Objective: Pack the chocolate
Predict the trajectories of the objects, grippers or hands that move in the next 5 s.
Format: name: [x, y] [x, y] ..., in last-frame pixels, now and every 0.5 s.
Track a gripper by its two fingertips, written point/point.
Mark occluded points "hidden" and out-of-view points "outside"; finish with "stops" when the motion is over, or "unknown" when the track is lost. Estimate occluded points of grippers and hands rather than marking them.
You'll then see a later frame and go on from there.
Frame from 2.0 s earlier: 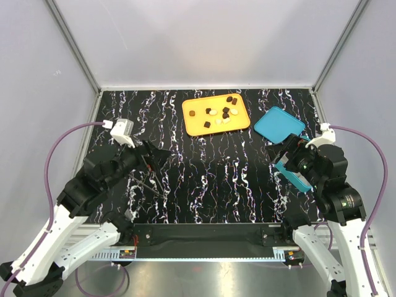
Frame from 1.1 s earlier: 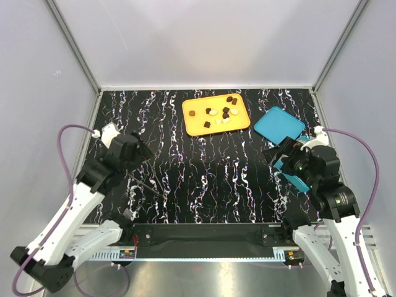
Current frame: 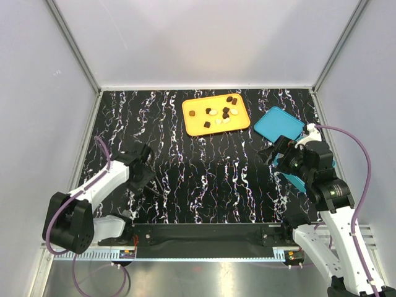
metal tongs: [150, 180] [153, 178] [163, 174] [174, 173] [176, 173] [176, 173] [176, 173] [176, 173] [176, 173] [176, 172] [176, 167]
robot's left gripper: [141, 192]/[150, 181] [147, 186]/[148, 185] [161, 171]/[161, 171] [159, 181]/[165, 180] [156, 167]/[177, 167] [161, 168]/[181, 172] [161, 174]/[181, 178] [163, 175]/[182, 178] [163, 175]/[182, 177] [165, 175]/[181, 177] [166, 170]/[179, 172]

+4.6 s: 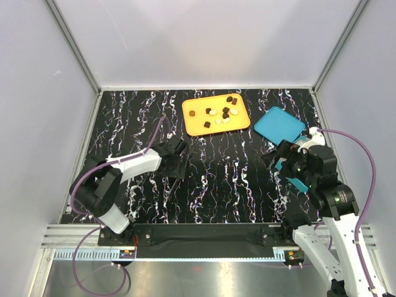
metal tongs: [176, 172] [175, 165] [174, 160] [187, 145] [199, 133] [201, 132] [199, 134] [199, 133] [201, 128] [215, 130] [245, 150]
dark square chocolate: [207, 124] [207, 124] [207, 124] [207, 124] [207, 124] hidden hidden hidden hidden [230, 118] [268, 139]
robot's left gripper: [165, 175]/[180, 177] [168, 165]/[180, 167] [165, 163]/[176, 165] [181, 134]/[192, 138] [189, 134]/[199, 137] [191, 134]/[200, 138] [191, 136]/[200, 140] [193, 135]/[200, 138] [193, 135]/[199, 137] [209, 132]/[214, 134] [244, 153]/[249, 156]
robot's right gripper: [263, 157]/[282, 163] [262, 156]/[281, 161] [261, 157]/[279, 162] [259, 157]/[277, 162] [261, 154]/[279, 159] [264, 154]/[283, 158] [265, 154]/[285, 158] [266, 154]/[286, 158] [269, 151]/[289, 155] [275, 148]/[295, 153] [300, 147]/[320, 153]

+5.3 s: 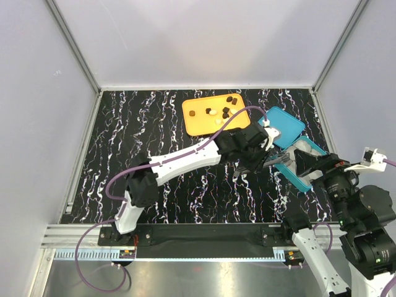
metal tongs: [262, 165] [265, 164] [265, 165] [264, 162] [254, 150] [218, 123] [191, 116] [188, 118] stops
robot's left gripper: [256, 165]/[260, 169] [259, 166]/[263, 169] [257, 166]/[263, 171] [256, 164]/[262, 170] [253, 148]/[260, 154] [205, 126]/[217, 130] [177, 120]/[190, 122] [177, 124]/[188, 125] [180, 124]/[190, 125] stops
robot's right gripper: [297, 149]/[318, 155] [296, 151]/[317, 157] [294, 151]/[315, 157] [293, 151]/[314, 157] [294, 152]/[314, 158] [291, 154]/[312, 160] [294, 156]/[315, 162] [295, 157]/[317, 163] stops

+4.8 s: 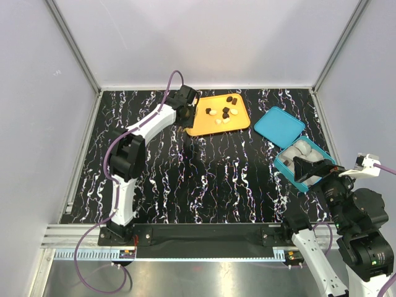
metal tongs: [188, 119] [187, 118] [207, 119] [248, 145] [270, 165] [274, 169] [276, 170] [277, 170] [264, 154] [224, 143] [204, 125]
round brown chocolate: hidden hidden [218, 109] [268, 135] [294, 159] [297, 165] [300, 166] [302, 174] [303, 178] [303, 178] hidden
robot's left gripper: [182, 125]/[189, 126] [182, 124]/[188, 125] [203, 122]/[209, 124] [246, 147]/[251, 150] [265, 170]/[269, 174] [270, 171]/[274, 175] [270, 172]/[275, 176] [269, 171]/[275, 176] [264, 159]/[270, 164] [217, 146]/[224, 150] [190, 130]/[199, 132]
robot's right gripper: [297, 156]/[319, 163] [296, 157]/[319, 163] [298, 155]/[320, 161] [306, 155]/[329, 161] [308, 158]/[330, 163] [309, 158]/[330, 164] [309, 159]/[331, 164] [309, 159]/[331, 164] [303, 147]/[325, 155] [292, 150]/[314, 159] [281, 159]/[303, 167]

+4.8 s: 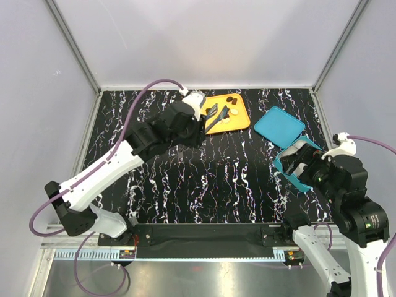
robot's left gripper: [195, 134]/[204, 137] [187, 124]/[196, 126] [194, 123]/[202, 125] [197, 126]/[204, 129] [199, 124]/[207, 127] [198, 123]/[205, 126] [195, 122]/[204, 125] [196, 126]/[204, 129] [199, 125]/[205, 127] [198, 124]/[204, 126] [199, 121]/[204, 123]

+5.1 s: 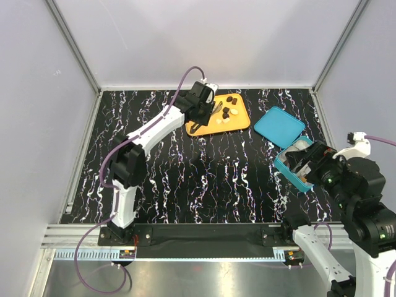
metal tongs: [206, 118] [247, 145] [267, 161] [274, 167] [277, 170] [277, 170] [270, 156] [236, 127] [212, 120] [211, 125] [209, 127]
white oval chocolate: [218, 106] [268, 136] [292, 155] [300, 162] [304, 166] hidden hidden hidden hidden hidden hidden
robot's left gripper: [201, 120]/[207, 122] [240, 145]/[245, 149] [260, 163]/[265, 167] [266, 169]/[271, 173] [267, 171]/[272, 176] [266, 170]/[272, 176] [265, 166]/[272, 172] [229, 115]/[237, 119] [204, 127]/[212, 129] [204, 130]/[211, 133] [201, 133]/[209, 136]
robot's right gripper: [288, 153]/[309, 162] [301, 150]/[323, 160] [304, 153]/[326, 163] [305, 154]/[328, 164] [306, 154]/[330, 164] [306, 154]/[329, 164] [306, 154]/[329, 163] [300, 154]/[322, 163] [296, 154]/[318, 163] stops

